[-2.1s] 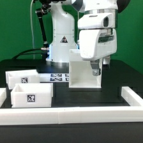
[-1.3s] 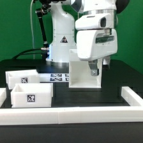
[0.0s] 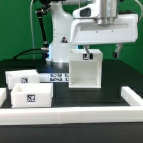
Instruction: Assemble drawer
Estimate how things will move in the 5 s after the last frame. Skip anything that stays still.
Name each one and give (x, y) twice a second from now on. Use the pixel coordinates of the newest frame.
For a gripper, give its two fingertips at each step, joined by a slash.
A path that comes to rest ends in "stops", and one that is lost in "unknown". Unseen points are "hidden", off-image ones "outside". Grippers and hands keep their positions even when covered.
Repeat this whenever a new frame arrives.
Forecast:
white drawer housing: (86, 69) (86, 69) (86, 69) (86, 69) (86, 69) (86, 69) (85, 69) (85, 71) (91, 77) (94, 80) (97, 82)
gripper: (93, 59)/(114, 58) (92, 48)/(112, 48) (90, 46)/(110, 46) (92, 50)/(110, 50) (92, 56)/(110, 56) (99, 56)/(102, 56) (100, 56)/(101, 56) (99, 58)/(101, 58) (108, 62)/(109, 62) (111, 63)/(113, 63) (115, 66)/(116, 66)

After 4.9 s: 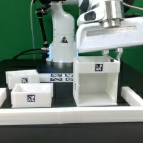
white drawer housing: (96, 81) (100, 86) (101, 86) (101, 85) (98, 83) (100, 82) (103, 82) (106, 81) (111, 83) (112, 84) (109, 85)
gripper: (113, 65)/(114, 65) (119, 70)/(121, 70) (120, 69)/(121, 69) (120, 69)/(122, 68) (118, 66)/(119, 66) (117, 65)/(119, 65) (113, 64)/(115, 64) (111, 63)/(113, 63) (117, 66)/(118, 65) (118, 67)/(120, 66) (113, 68)/(123, 61)

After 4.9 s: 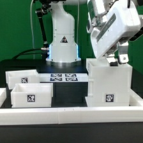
gripper: (115, 68)/(122, 63) (114, 59)/(127, 49) (112, 51)/(130, 41) (105, 52)/(132, 46) (104, 52)/(130, 48) (84, 49)/(108, 48) (77, 51)/(100, 48) (57, 59)/(80, 57) (46, 63)/(69, 61) (37, 78)/(60, 75) (37, 90)/(59, 88)

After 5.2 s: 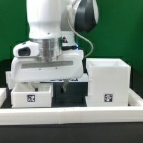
white drawer housing: (108, 85) (108, 85) (108, 85) (109, 85) (111, 84) (110, 84) (110, 84) (110, 84) (110, 84) (110, 84) (114, 85)
white drawer with knob: (32, 95) (32, 95) (32, 95) (35, 94) (44, 90) (47, 93) (57, 94) (61, 94) (64, 95) (69, 96) (76, 96)
gripper: (38, 94)/(60, 92) (40, 95)/(59, 94) (49, 95)/(50, 95) (50, 94)/(52, 93) (58, 88)/(60, 88) (52, 90)/(53, 90) (51, 90)/(52, 90) (58, 90)/(59, 89) (63, 91)/(64, 90) (65, 91)/(65, 91) (70, 92)/(70, 91)

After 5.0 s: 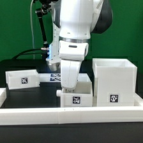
white drawer with knob: (76, 96) (78, 97) (82, 97) (83, 98) (82, 97) (84, 97) (84, 98) (85, 98) stops
gripper: (70, 92)/(70, 91) (70, 92)/(70, 91) (70, 93)/(70, 93) (72, 93)/(72, 93) (71, 93)/(71, 93) (73, 93)/(73, 92) (73, 93)/(73, 93) (72, 93)/(72, 93) (76, 94)/(76, 93) (75, 94)/(75, 94) (74, 94)/(74, 94)

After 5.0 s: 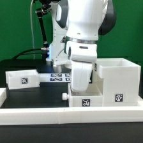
white drawer with knob: (85, 98) (86, 98) (87, 98) (88, 99) (88, 99) (88, 99) (88, 99) (88, 99) (88, 99) (90, 99) (91, 99)
gripper: (74, 94)/(74, 94) (74, 94)/(74, 94) (77, 95)/(76, 94) (77, 93)/(76, 90) (72, 83)/(71, 76) (64, 85)/(62, 77) (60, 94)/(57, 85) (60, 99)/(58, 88) (68, 101)/(66, 90) (70, 103)/(68, 91) (74, 104)/(73, 92)

